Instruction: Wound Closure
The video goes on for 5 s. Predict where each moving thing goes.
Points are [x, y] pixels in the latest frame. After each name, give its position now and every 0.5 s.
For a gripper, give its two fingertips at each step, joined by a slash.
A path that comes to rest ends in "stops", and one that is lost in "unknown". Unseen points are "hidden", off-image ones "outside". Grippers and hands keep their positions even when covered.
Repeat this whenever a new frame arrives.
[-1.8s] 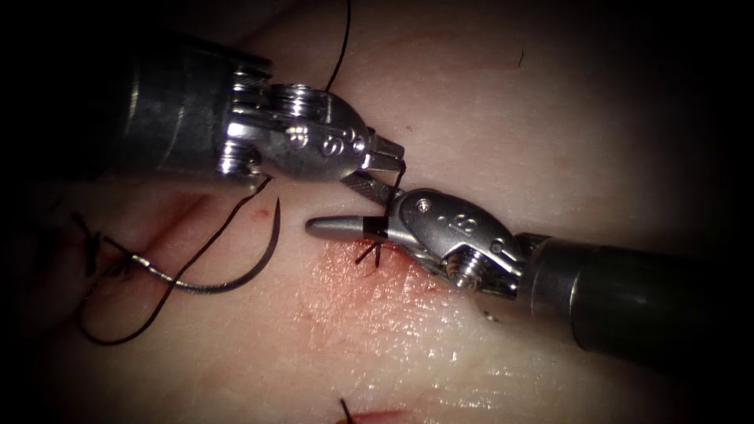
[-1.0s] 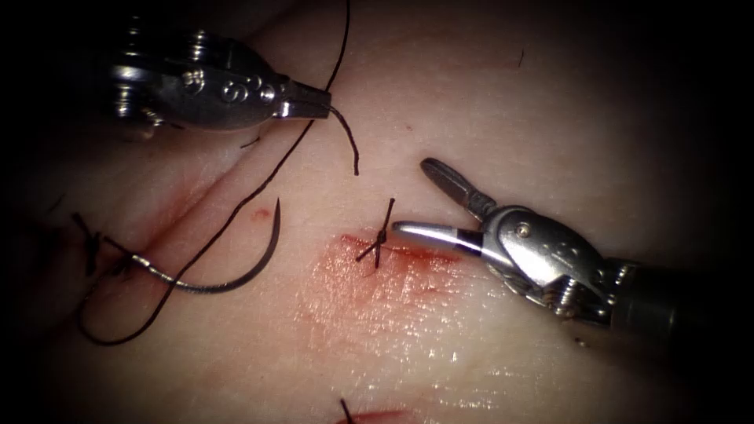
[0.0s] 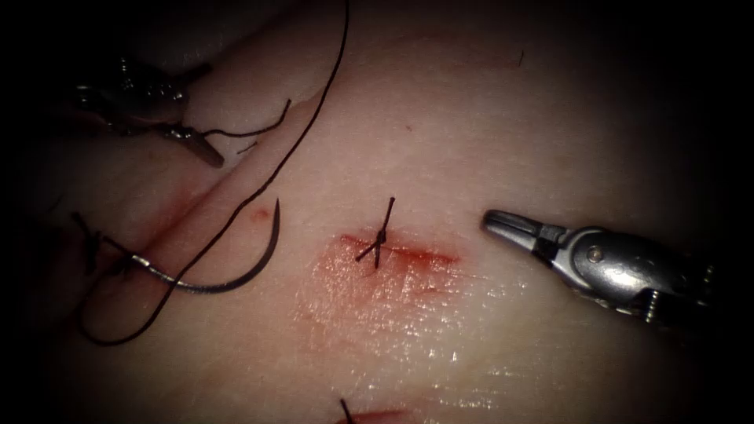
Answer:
curved suture needle: [226, 278] [226, 278] [226, 278] [226, 278] [242, 263] [257, 247] [322, 185] [376, 166] [409, 231] [416, 245] [423, 259]
long black suture thread: [222, 230] [222, 230] [222, 230] [222, 230] [261, 215] [300, 200] [365, 167] [416, 167] [436, 233] [442, 247] [448, 261]
left gripper: [211, 67]/[220, 164] [130, 77]/[134, 177] [197, 119]/[203, 179] [260, 187]/[269, 254] [272, 217]/[277, 259] [283, 247]/[285, 263] [357, 185]/[357, 203] [416, 168]/[412, 187] [443, 240]/[435, 257] [449, 253]/[440, 269] [455, 266]/[445, 280]
right gripper: [487, 214]/[482, 225] [485, 219]/[482, 230] [485, 218]/[482, 228] [485, 219]/[482, 230] [484, 222]/[480, 233] [482, 225]/[478, 236] [511, 236]/[507, 247] [520, 224]/[514, 253] [488, 165]/[476, 247] [439, 178]/[431, 231] [390, 191]/[386, 216]

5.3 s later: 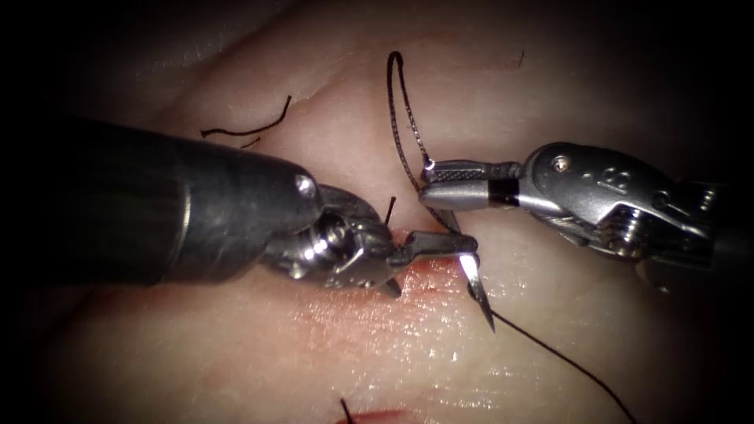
curved suture needle: [458, 239] [512, 170] [543, 129] [549, 112] [545, 106] [557, 111] [577, 124] [557, 141] [531, 154] [505, 163] [496, 167]
long black suture thread: [455, 233] [524, 193] [553, 163] [558, 150] [554, 146] [489, 152] [381, 165] [281, 98] [279, 53] [333, 29] [346, 27]
left gripper: [476, 245]/[398, 293] [469, 188]/[445, 254] [482, 185]/[513, 271] [541, 208]/[573, 302] [580, 249]/[591, 287] [519, 231]/[522, 245] [405, 168]/[408, 187] outside outside [244, 32]/[317, 108] [296, 80]/[376, 183]
right gripper: [424, 171]/[419, 197] [498, 106]/[490, 127] [540, 65]/[531, 79] [550, 47]/[540, 58] [549, 43]/[539, 53] [560, 51]/[551, 63] [578, 68]/[568, 82] [555, 85]/[544, 102] [529, 99]/[519, 117] [505, 107]/[496, 125] [500, 106]/[489, 122]

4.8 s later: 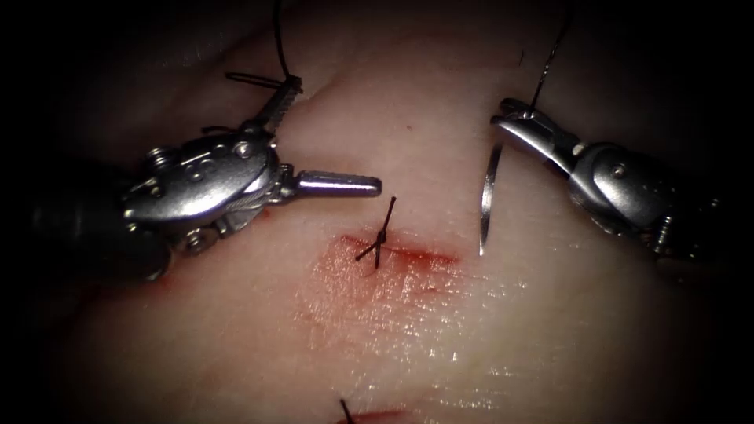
curved suture needle: [498, 164] [494, 172] [494, 173] [494, 174] [495, 174] [488, 179] [470, 194] [463, 209] [463, 216] [468, 212] [475, 213]
long black suture thread: [342, 29] [353, 24] [353, 24] [352, 24] [351, 24] [351, 29] [359, 30] [371, 29] [377, 29] [372, 31] [372, 47]
left gripper: [296, 80]/[381, 187] [296, 79]/[370, 177] [346, 100]/[418, 197] [397, 121]/[466, 217] [448, 143]/[514, 238] [473, 167]/[522, 237] [481, 199]/[497, 222] [484, 221]/[491, 231] [485, 230]/[492, 241] [466, 213]/[481, 246] [394, 196]/[436, 293]
right gripper: [502, 104]/[491, 120] [496, 108]/[485, 126] [498, 107]/[487, 126] [500, 106]/[489, 125] [502, 105]/[491, 125] [495, 109]/[485, 130] [487, 121]/[475, 158] [472, 128]/[455, 190] [456, 138]/[442, 196] [450, 142]/[443, 171] [456, 149]/[449, 177]

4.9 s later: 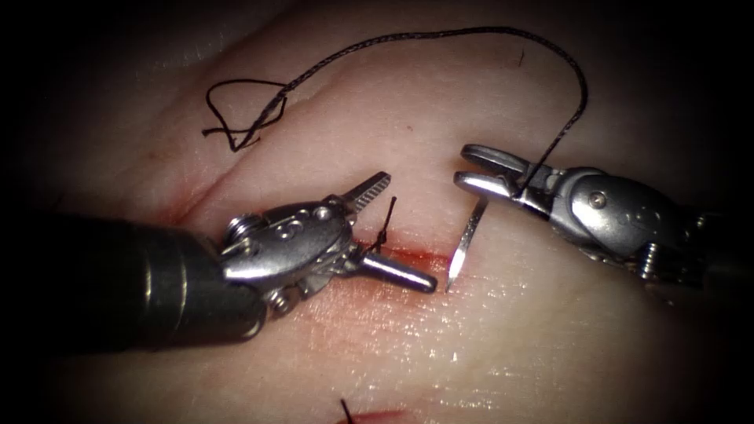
curved suture needle: [481, 214] [454, 206] [451, 202] [449, 199] [442, 204] [422, 243] [405, 274] [401, 282] [407, 279] [414, 273] [435, 266]
long black suture thread: [377, 42] [351, 66] [334, 84] [317, 102] [290, 136] [227, 222] [192, 250] [188, 248] [197, 240] [209, 239] [242, 224]
short black suture piece: [252, 127] [252, 127] [252, 127] [252, 127] [252, 127] [253, 128] [257, 133] [263, 139] stops
left gripper: [388, 177]/[436, 285] [422, 274]/[437, 326] [429, 285]/[440, 324] [435, 295]/[442, 321] [432, 304]/[436, 320] [390, 305]/[394, 322] [355, 305]/[359, 320] [358, 300]/[361, 313] [376, 292]/[378, 303] [390, 286]/[392, 297] [417, 286]/[419, 296]
right gripper: [462, 151]/[455, 179] [435, 143]/[426, 171] [431, 141]/[422, 168] [426, 140]/[418, 166] [419, 147]/[411, 171] [403, 188]/[395, 209] [391, 221]/[384, 238] [385, 234]/[378, 251] [389, 236]/[382, 253] [397, 234]/[388, 251] [415, 226]/[406, 246]

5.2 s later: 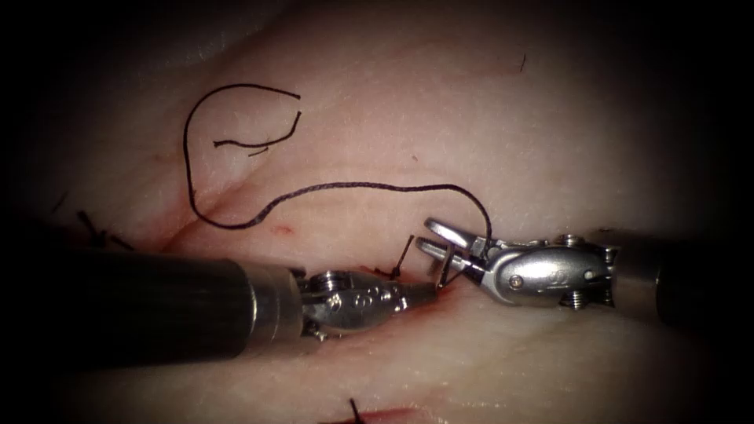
curved suture needle: [447, 263] [441, 256] [436, 245] [432, 234] [429, 225] [429, 223] [426, 226] [413, 234] [415, 241] [413, 254] [408, 267]
long black suture thread: [262, 212] [258, 188] [312, 127] [367, 66] [410, 18] [410, 18] [410, 18] [394, 21] [403, 21] [406, 26] [406, 29]
short black suture piece: [265, 141] [260, 140] [259, 141] [257, 143] [256, 144] [256, 144] [256, 145] [253, 147] [253, 151] [252, 155] [251, 156]
left gripper: [435, 287]/[436, 297] [413, 302]/[415, 312] [410, 309]/[411, 319] [407, 316]/[408, 326] [404, 322]/[405, 333] [403, 326]/[404, 335] [402, 330]/[403, 338] [394, 337]/[395, 345] [391, 340]/[392, 349] [386, 348]/[387, 356] [382, 352]/[384, 361]
right gripper: [425, 221]/[417, 243] [418, 214]/[410, 236] [414, 203]/[407, 223] [409, 192]/[403, 209] [405, 183]/[400, 199] [404, 186]/[400, 201] [402, 192]/[396, 206] [383, 201]/[379, 214] [384, 216]/[382, 226] [382, 229]/[378, 239] [378, 236]/[374, 249]

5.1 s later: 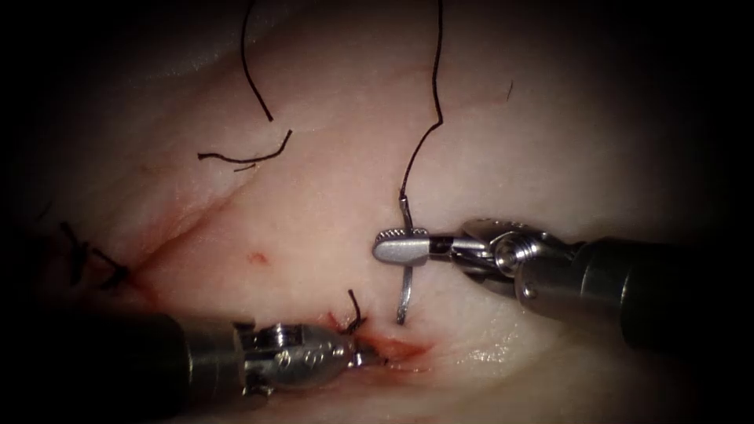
curved suture needle: [408, 270] [395, 320] [408, 314] [421, 264] [424, 257] [425, 257] [416, 250] [408, 251] [426, 317] [437, 354] [424, 174]
long black suture thread: [406, 29] [256, 65] [227, 91] [244, 60] [254, 41] [258, 42] [247, 64] [228, 91] [227, 101] [265, 121] [381, 88]
short black suture piece: [251, 157] [251, 154] [249, 145] [251, 137] [251, 134] [251, 133] [250, 131] [249, 130] [252, 136] [259, 118] [300, 58]
left gripper: [382, 353]/[383, 362] [383, 345]/[384, 353] [375, 336]/[375, 347] [366, 326]/[368, 342] [405, 287]/[406, 346] [419, 291]/[415, 331] [432, 288]/[422, 318] [437, 302]/[433, 319] [453, 365]/[453, 382] [450, 393]/[450, 398] [459, 238]/[462, 267]
right gripper: [377, 238]/[373, 251] [356, 286]/[358, 297] [350, 256]/[363, 285] [416, 188]/[429, 218] [450, 172]/[454, 220] [474, 166]/[478, 216] [471, 170]/[473, 220] [467, 179]/[469, 225] [462, 208]/[464, 234] [465, 227]/[468, 249] [485, 260]/[492, 284]

